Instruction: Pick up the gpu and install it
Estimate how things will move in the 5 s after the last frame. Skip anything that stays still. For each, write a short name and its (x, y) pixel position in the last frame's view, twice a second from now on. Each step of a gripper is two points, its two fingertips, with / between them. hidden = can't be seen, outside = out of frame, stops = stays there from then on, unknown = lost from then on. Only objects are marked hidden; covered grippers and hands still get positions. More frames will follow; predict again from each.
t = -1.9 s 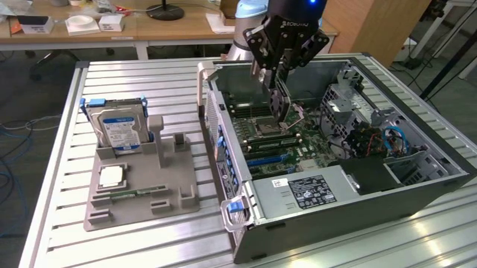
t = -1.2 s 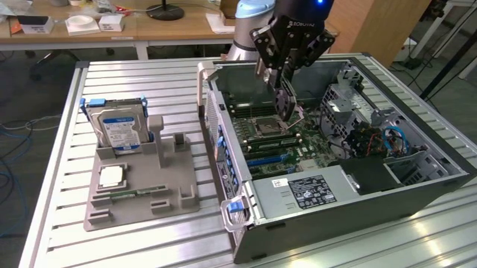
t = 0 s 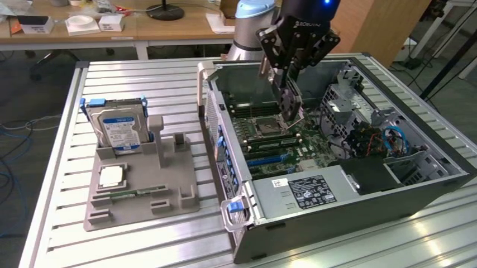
graphics card: (282, 89) (285, 88) (287, 87) (291, 86) (294, 85) (297, 85) (299, 84) stops
gripper: (288, 86)/(279, 86) (289, 86)/(281, 86) (292, 85)/(283, 86) (295, 85)/(287, 86) (299, 85)/(290, 85) (301, 84)/(293, 85) (304, 84)/(296, 85) stops

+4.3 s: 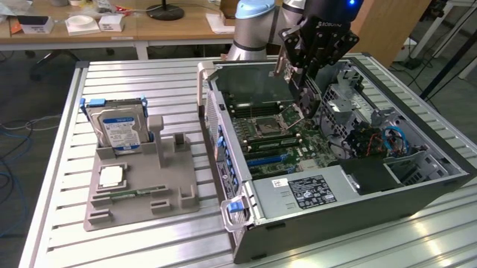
gripper: (306, 84)/(298, 85) (306, 84)/(298, 85) (306, 84)/(298, 85) (306, 84)/(298, 85) (308, 83)/(300, 84) (311, 83)/(303, 84) (312, 83)/(305, 84) stops

